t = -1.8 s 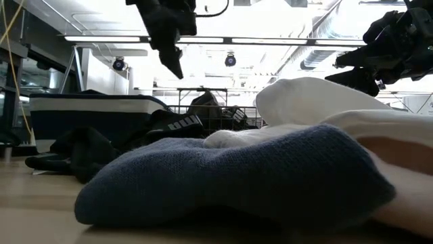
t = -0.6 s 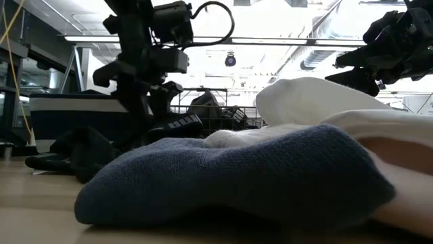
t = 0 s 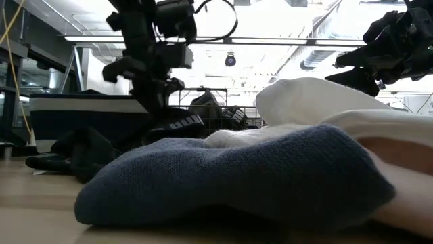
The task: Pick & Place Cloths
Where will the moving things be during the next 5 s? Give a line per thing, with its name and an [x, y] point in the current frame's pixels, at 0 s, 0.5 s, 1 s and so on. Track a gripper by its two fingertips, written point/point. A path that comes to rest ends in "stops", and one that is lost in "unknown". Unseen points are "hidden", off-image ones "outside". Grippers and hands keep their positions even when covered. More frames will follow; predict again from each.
black socks: [123, 143] [153, 105] [183, 67] [202, 44] [204, 41] [208, 53] [214, 81] [218, 100] [214, 107] [212, 114] [212, 118]
robot's left gripper: [164, 126]/[164, 126] [188, 49]/[188, 49] outside outside outside [207, 7]/[207, 7] [220, 46]/[220, 46] [226, 78]/[226, 78] [212, 97]/[212, 97] [210, 116]/[210, 116] [212, 132]/[212, 132]

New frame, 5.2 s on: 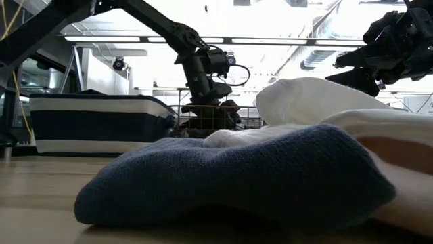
robot's left gripper: [215, 131]/[215, 131] [216, 126]/[222, 123] [211, 108]/[217, 103] [207, 94]/[213, 90] [218, 87]/[219, 87] [228, 105]/[228, 105] [233, 99]/[233, 99] [218, 83]/[222, 80] [218, 73]/[221, 67] [231, 51]/[232, 46] [227, 71]/[218, 68]

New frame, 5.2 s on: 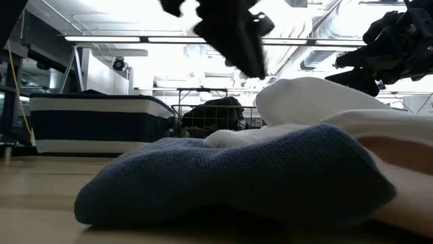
white socks: [323, 121] [323, 121] [323, 121] [323, 121] [323, 121] [313, 114] [268, 99] [239, 86] [231, 73] [228, 77] [230, 94]
robot's left gripper: [258, 77]/[247, 75] [303, 75]/[304, 69] [286, 102]/[310, 77] [282, 126]/[308, 101] [288, 131]/[303, 116] [295, 99]/[296, 99] [243, 55]/[243, 55] [224, 22]/[224, 22] [221, 27]/[221, 27] [222, 26]/[222, 26] [221, 62]/[221, 62]

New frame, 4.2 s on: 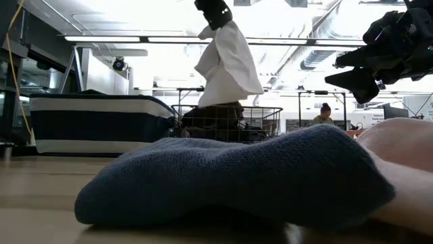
white socks: [227, 68] [229, 84] [230, 100] [229, 111] [228, 112] [228, 110] [228, 110] [228, 110] [227, 114] stops
robot's left gripper: [222, 24]/[222, 24] [223, 38]/[223, 38] [223, 76]/[223, 76] [218, 110]/[218, 110] [212, 110]/[214, 111] [206, 92]/[215, 92] [226, 76]/[229, 76] [227, 93]/[227, 93] [224, 123]/[224, 123] [223, 122]/[223, 122] [218, 105]/[222, 102]

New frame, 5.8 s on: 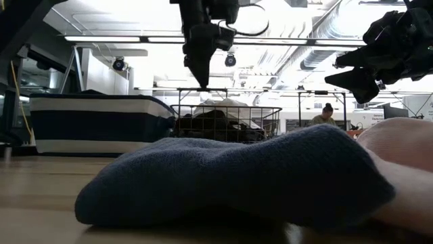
red socks with tag: hidden hidden hidden hidden hidden [206, 152] [204, 149] [236, 110] [261, 79] [263, 77] [265, 75]
robot's left gripper: [203, 88]/[205, 86] [185, 112]/[186, 111] [181, 128]/[183, 128] [187, 131]/[192, 131] [179, 146]/[191, 148] [185, 160]/[192, 163] [187, 160]/[188, 160] [221, 117]/[222, 117] [249, 93]/[250, 93] stops
robot's right gripper: [337, 64]/[327, 80] [337, 64]/[327, 81] [337, 64]/[327, 81] [337, 64]/[327, 81] [337, 64]/[327, 81] [337, 64]/[327, 81] [337, 64]/[327, 81] [336, 64]/[326, 81] [334, 55]/[324, 73] [336, 35]/[324, 56] [311, 39]/[301, 47]

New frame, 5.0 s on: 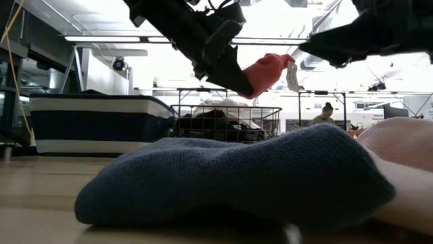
red socks with tag: [265, 75] [265, 76] [265, 77] [266, 78] [286, 83] [306, 88] [313, 111] hidden hidden hidden hidden
robot's left gripper: [251, 91]/[252, 91] [250, 94]/[250, 94] [250, 94]/[251, 94] [248, 95]/[251, 94] [223, 88]/[232, 89] [214, 88]/[223, 88] [215, 88]/[223, 88] [214, 88]/[223, 88] [214, 88]/[223, 89] [214, 89]/[223, 89] [210, 92]/[218, 93]
robot's right gripper: [311, 39]/[301, 47] [280, 60]/[270, 57] [273, 70]/[267, 66] [270, 69]/[270, 69] [280, 68]/[280, 68] [310, 72]/[310, 72] [318, 104]/[318, 104] [314, 127]/[314, 127] [315, 130]/[320, 128] [311, 118]/[324, 116] [294, 99]/[298, 108]

